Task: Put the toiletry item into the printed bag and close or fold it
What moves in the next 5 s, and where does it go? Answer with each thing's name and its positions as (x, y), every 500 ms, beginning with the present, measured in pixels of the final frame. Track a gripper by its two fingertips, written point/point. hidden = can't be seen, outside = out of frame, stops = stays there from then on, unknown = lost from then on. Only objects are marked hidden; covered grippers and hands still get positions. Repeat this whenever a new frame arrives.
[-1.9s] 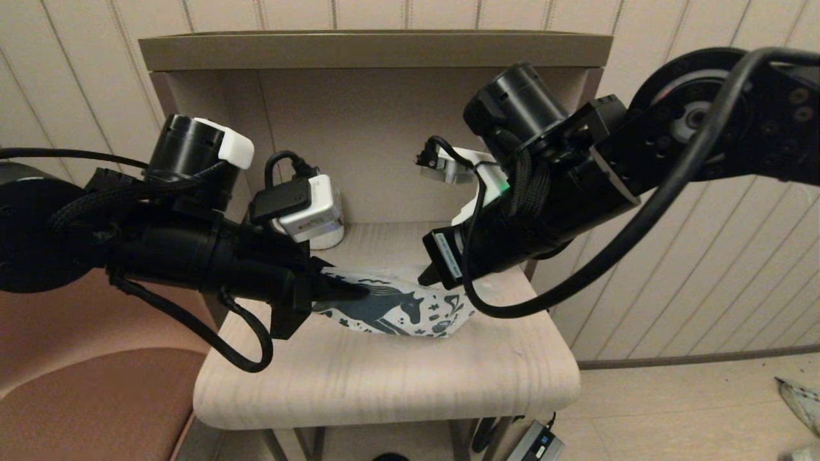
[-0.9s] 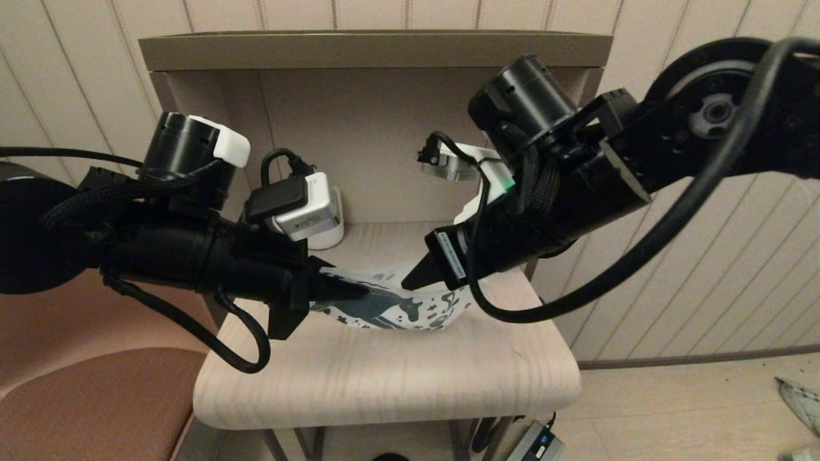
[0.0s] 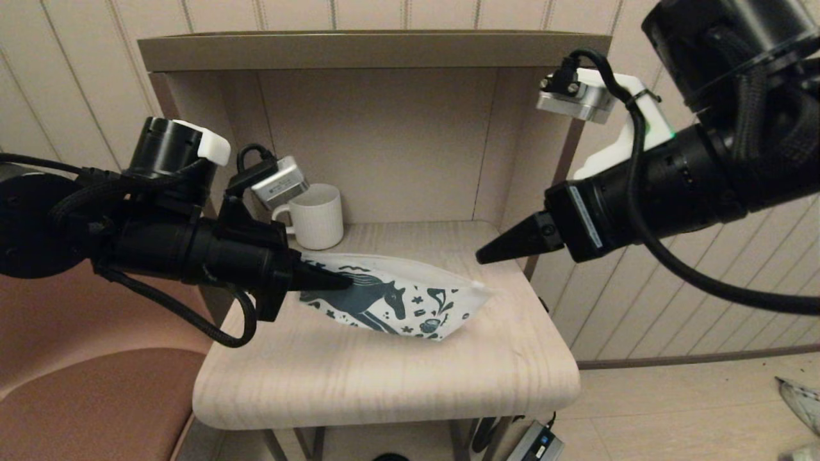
white zip pouch with horse print: (392, 296) (388, 271) (387, 253) (392, 252) (397, 251) (402, 265) (409, 279) (417, 290) stops
robot's left gripper: (350, 276)/(350, 277) (346, 244)/(347, 244) (349, 245)/(349, 245) (350, 247)/(351, 247) (346, 242)/(346, 242) (351, 260)/(351, 260) (355, 268)/(355, 268) (366, 281)/(366, 282) (366, 281)/(366, 281) (368, 284)/(368, 285) (370, 286)/(370, 287)
robot's right gripper: (477, 262)/(526, 245) (531, 263)/(532, 262) (525, 266)/(527, 266) (527, 251)/(541, 245) (539, 287)/(533, 263) (535, 298)/(521, 261) (513, 312)/(500, 268) (500, 315)/(488, 270) (494, 318)/(483, 273) stops

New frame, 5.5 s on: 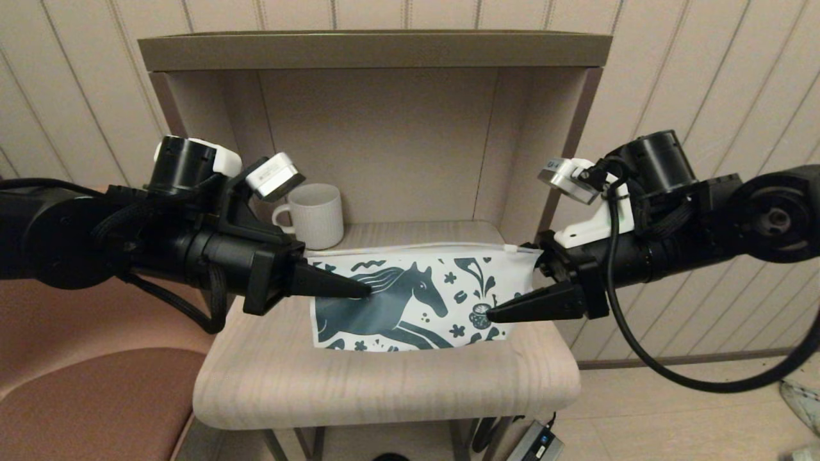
white zip pouch with horse print: (420, 296) (421, 298) (423, 298) (423, 299) (416, 297) (409, 293) (410, 296) (388, 313) (381, 316) (385, 309) (391, 302)
robot's left gripper: (371, 287)/(371, 287) (370, 290)/(370, 291) (372, 291)/(372, 292) (372, 280)/(372, 296) (357, 224)/(362, 241) (412, 219)/(441, 245) (447, 237)/(481, 276) (457, 254)/(495, 297) (457, 257)/(494, 299) (457, 260)/(493, 303) (414, 266)/(442, 298)
robot's right gripper: (489, 318)/(478, 273) (485, 306)/(480, 287) (484, 296)/(483, 295) (483, 299)/(483, 297) (471, 308)/(470, 306) (464, 294)/(465, 292) (461, 297)/(461, 295) (443, 312)/(443, 310) (440, 312)/(441, 310) (439, 311)/(440, 309) (446, 300)/(447, 298)

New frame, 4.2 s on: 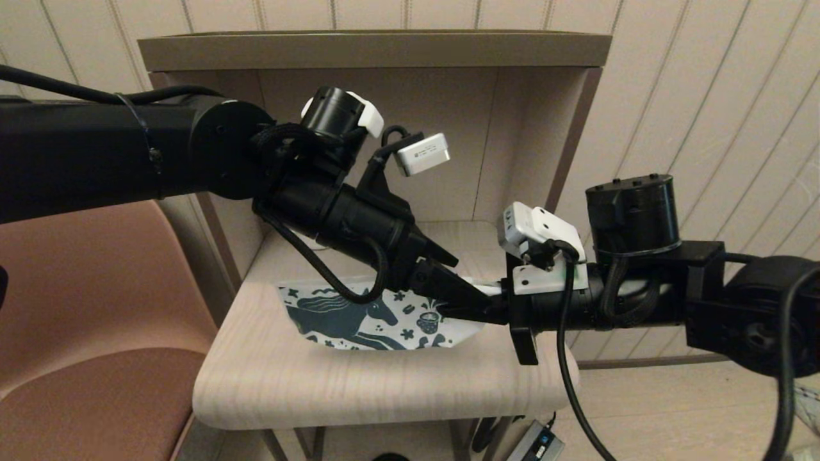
white zip pouch with horse print: (382, 314) (387, 307) (394, 299) (399, 294) (399, 295) (403, 294) (407, 293) (404, 290) (395, 275) (386, 285) (374, 287)
robot's left gripper: (456, 259)/(493, 302) (454, 262)/(491, 303) (385, 257)/(407, 286) (370, 241)/(389, 271) (364, 250)/(377, 291) (366, 257)/(373, 281) (369, 269)/(370, 270) (368, 269)/(369, 271) (340, 240)/(340, 241) (336, 254)/(336, 255) (340, 260)/(340, 261)
robot's right gripper: (440, 311)/(441, 308) (440, 310)/(441, 307) (451, 294)/(451, 292) (452, 294)/(453, 291) (453, 294)/(453, 291) (453, 294)/(453, 291) (454, 294)/(455, 292) (455, 288)/(457, 284) (466, 270)/(467, 267) (459, 282)/(460, 280) (453, 304)/(462, 275)

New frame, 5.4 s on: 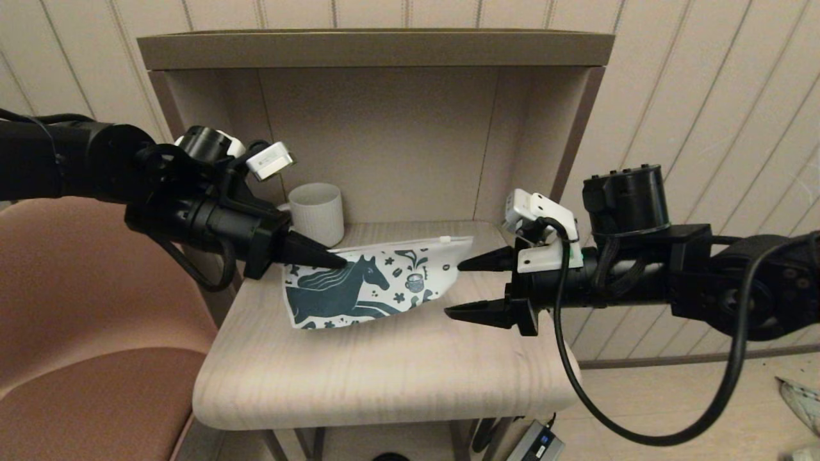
white zip pouch with horse print: (370, 282) (380, 287) (390, 293) (400, 299) (405, 306) (409, 310) (410, 311) (408, 311) (405, 310) (403, 313) (400, 315)
robot's left gripper: (342, 259)/(342, 260) (354, 265)/(354, 266) (354, 263)/(354, 264) (361, 274)/(361, 276) (371, 284)/(371, 285) stops
robot's right gripper: (449, 312)/(462, 268) (451, 309)/(463, 263) (492, 275)/(484, 246) (504, 279)/(494, 245) (483, 332)/(474, 276) (476, 310)/(478, 252) (466, 319)/(467, 260) (466, 318)/(468, 261) (463, 314)/(465, 263) (465, 286)/(465, 282) (463, 292)/(463, 290)

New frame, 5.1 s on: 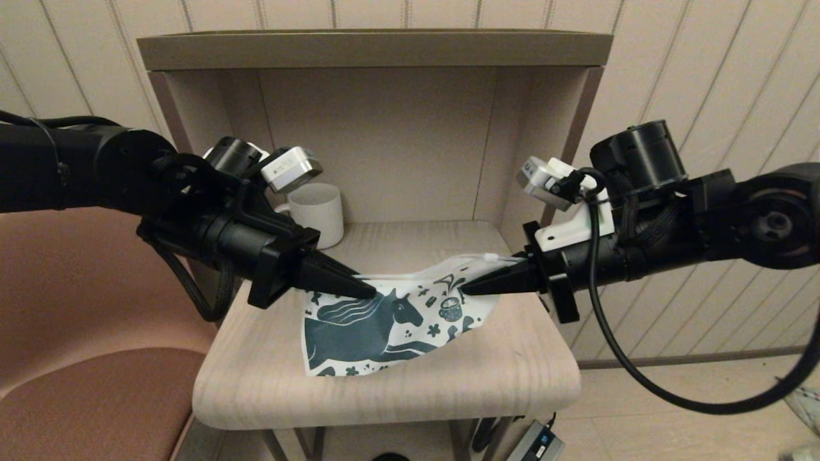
white zip pouch with horse print: (400, 315) (381, 319) (363, 323) (342, 327) (307, 326) (291, 328) (287, 328) (287, 325) (287, 323) (289, 334) (300, 331)
robot's left gripper: (374, 289)/(374, 291) (375, 270)/(367, 294) (369, 252)/(354, 287) (377, 260)/(363, 300) (380, 262)/(368, 303) (380, 259)/(369, 300) (381, 261)/(371, 301) (381, 264)/(370, 306) (380, 268)/(372, 299) (377, 280)/(377, 281) (377, 281)/(376, 282)
robot's right gripper: (463, 291)/(463, 289) (464, 296)/(464, 294) (456, 305)/(456, 303) (415, 310)/(415, 308) (382, 313)/(383, 311) (367, 312)/(368, 310) (362, 318)/(363, 316) (363, 317)/(364, 315) (361, 315)/(362, 313) (362, 309)/(363, 307) (368, 305)/(369, 303)

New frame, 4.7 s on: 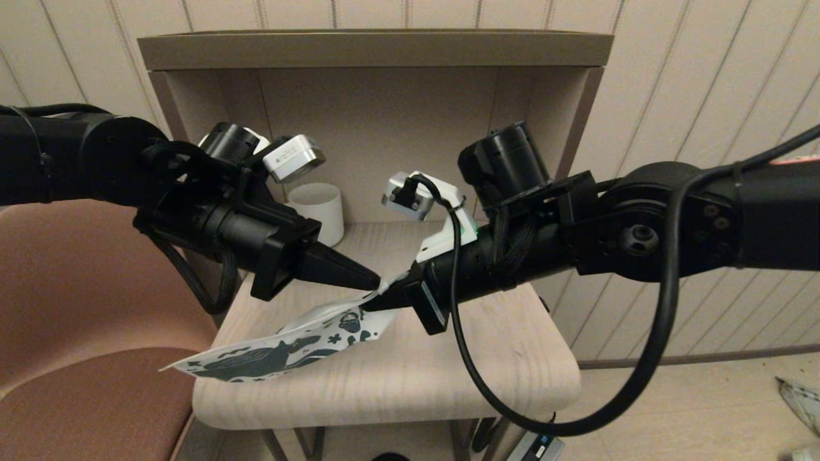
white zip pouch with horse print: (292, 339) (304, 326) (308, 328) (311, 330) (308, 330) (303, 326) (295, 316) (291, 310) (289, 314) (287, 312) (293, 308)
robot's left gripper: (378, 281)/(378, 282) (371, 269)/(371, 270) (369, 236)/(369, 237) (375, 250)/(375, 250) (375, 250)/(375, 251) (375, 245)/(374, 262) (380, 249)/(378, 278) (384, 250)/(382, 285) (384, 256)/(382, 293) (384, 260)/(383, 279) (384, 268)/(384, 269)
robot's right gripper: (363, 308)/(364, 306) (374, 303)/(375, 301) (394, 304)/(395, 302) (381, 318)/(383, 316) (379, 320)/(380, 318) (377, 319)/(378, 317) (363, 305)/(364, 303) stops

